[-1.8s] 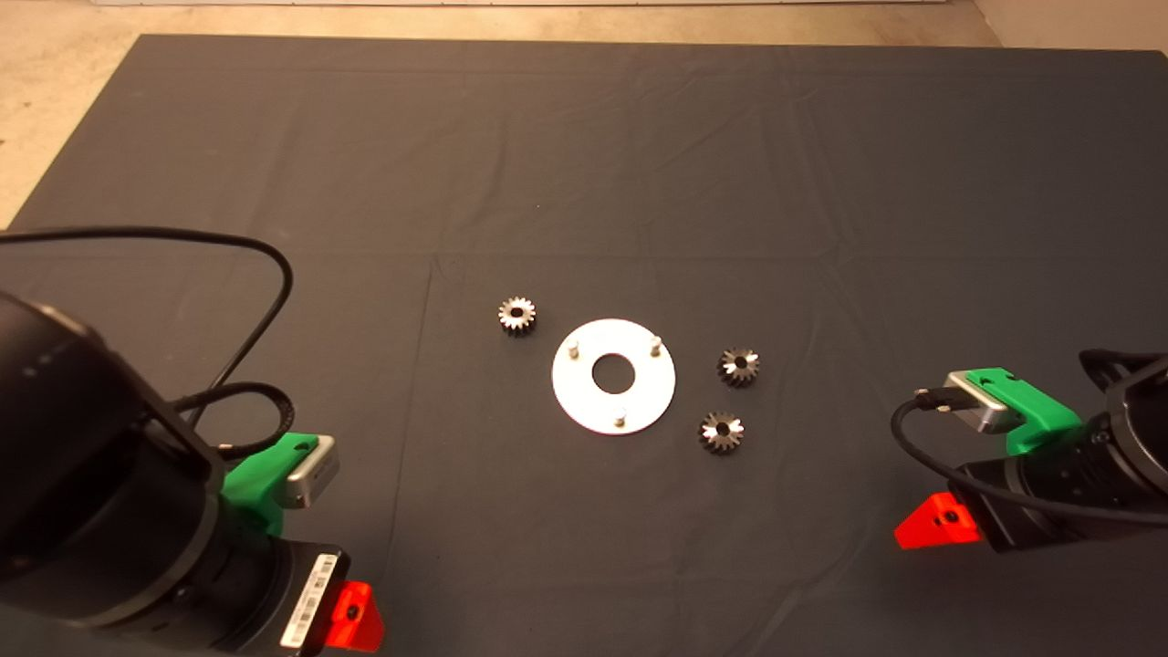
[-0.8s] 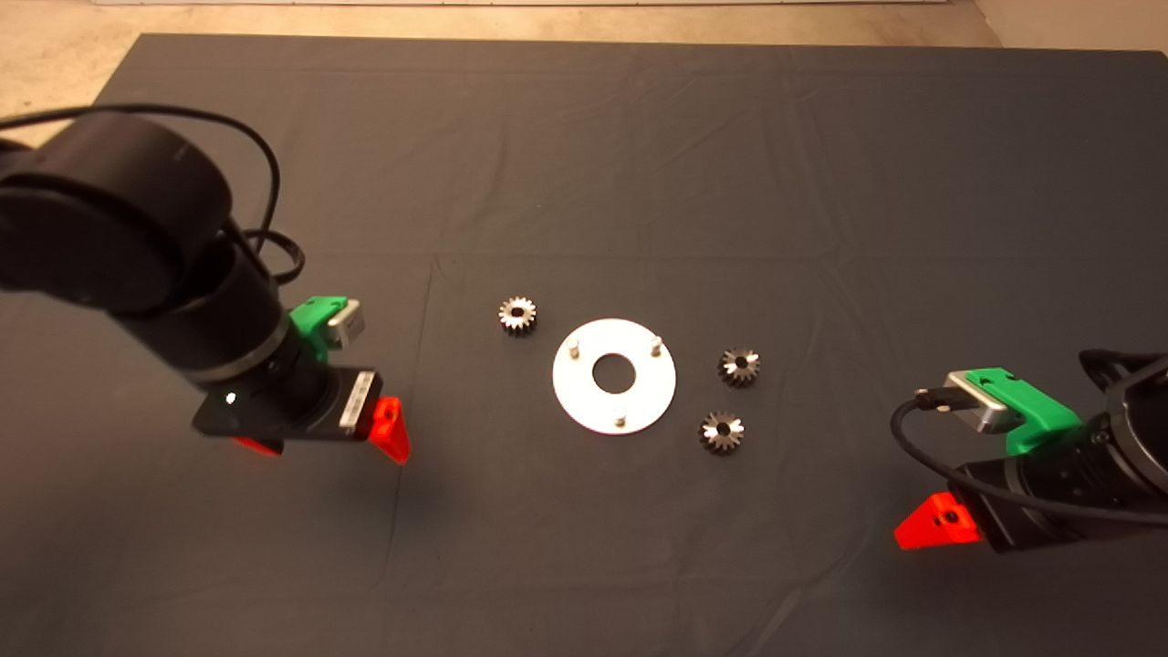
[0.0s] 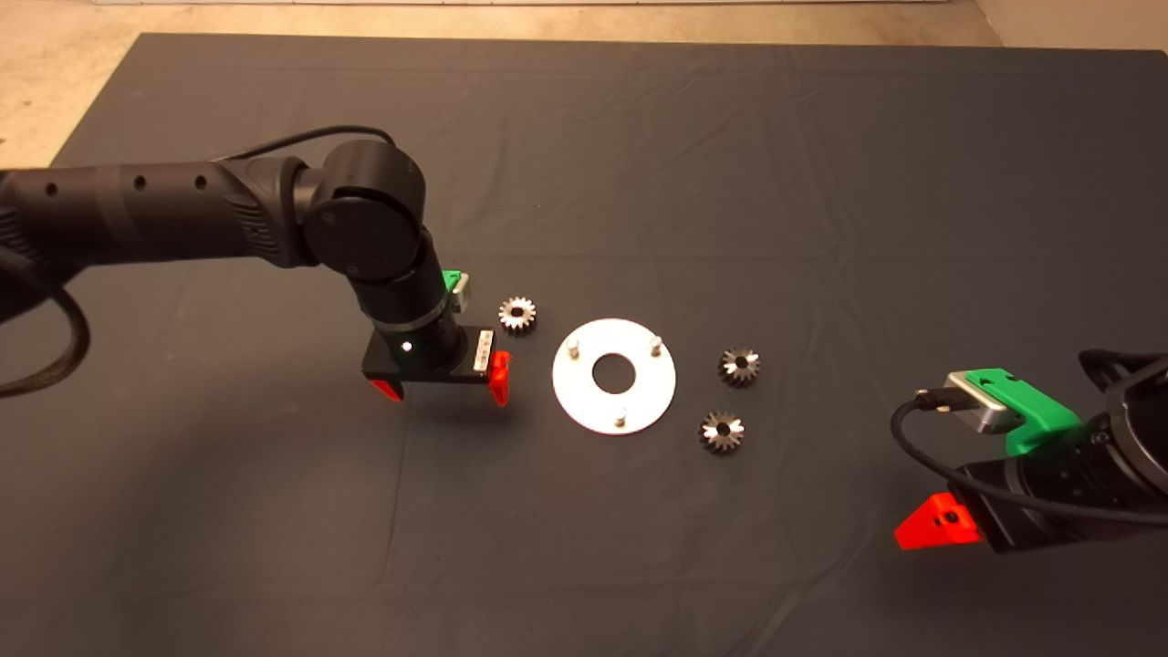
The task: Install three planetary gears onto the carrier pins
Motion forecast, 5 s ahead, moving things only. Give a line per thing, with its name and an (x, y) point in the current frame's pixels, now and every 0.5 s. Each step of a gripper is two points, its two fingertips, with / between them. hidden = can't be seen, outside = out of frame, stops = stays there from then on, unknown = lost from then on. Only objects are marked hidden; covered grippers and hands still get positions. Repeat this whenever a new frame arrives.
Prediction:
robot's left gripper: (411, 401)/(499, 400) (424, 379)/(507, 375) (448, 359)/(527, 357) (459, 345)/(537, 344) (476, 332)/(551, 332) (479, 324)/(553, 324) (472, 316)/(545, 318) (474, 317)/(544, 318) (481, 317)/(544, 319) (490, 319)/(546, 320) (499, 320)/(547, 322)

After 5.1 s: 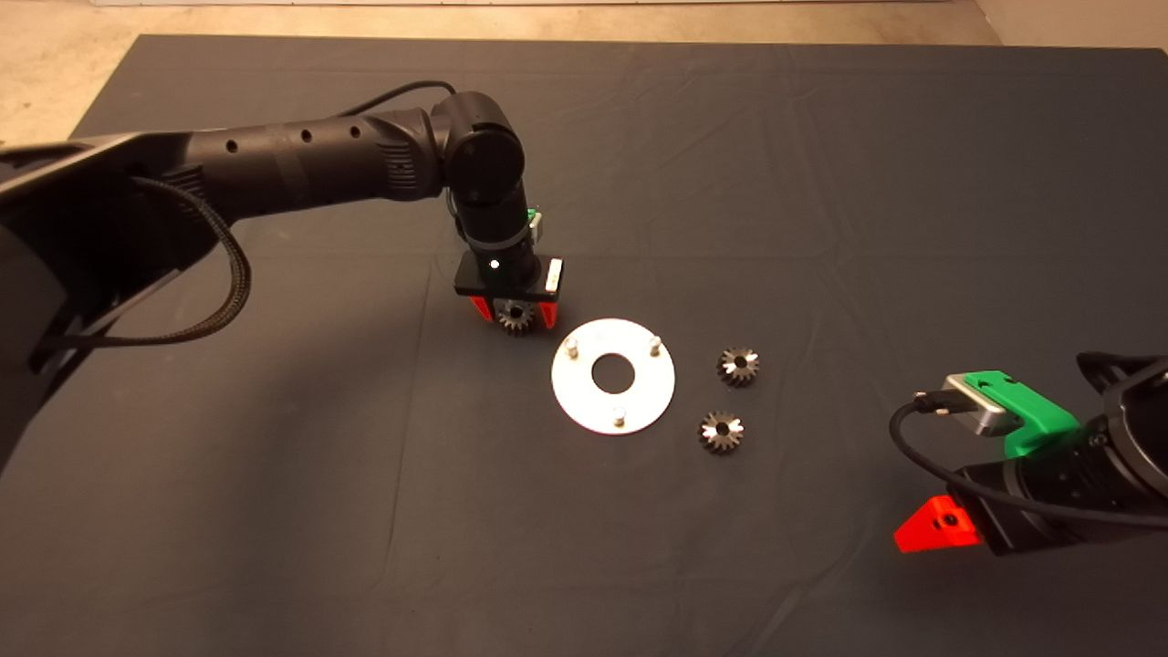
small metal gear: (516, 316) (516, 316) (516, 316) (516, 316) (516, 316) (516, 316) (509, 312) (488, 295) (496, 301) (516, 315) (546, 323)
robot's left gripper: (501, 321)/(547, 323) (505, 325)/(545, 327) (507, 325)/(540, 326) (508, 325)/(536, 325) (507, 323)/(533, 323) (507, 323)/(531, 323) (504, 322)/(527, 322) (468, 287)/(492, 286) (488, 314)/(513, 311) (508, 329)/(535, 328) (529, 332)/(556, 329)

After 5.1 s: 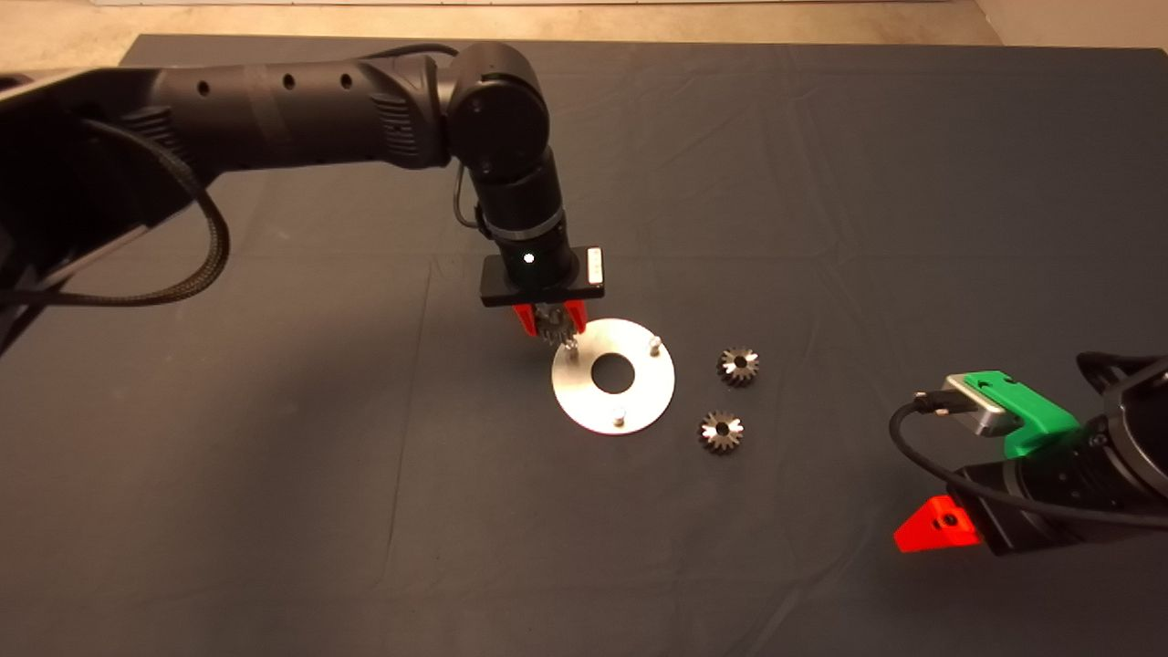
small metal gear: (555, 325) (550, 324) (552, 324) (565, 326) (561, 326) (564, 337) (567, 344) (572, 339) (570, 332) (566, 333) (566, 346)
robot's left gripper: (545, 334)/(572, 330) (541, 331)/(568, 328) (544, 333)/(571, 330) (560, 337)/(587, 335) (553, 336)/(579, 334) (555, 354)/(581, 353) (559, 352)/(585, 351) (568, 350)/(593, 349) (561, 339)/(586, 339) (556, 341)/(581, 342) (556, 354)/(582, 355)

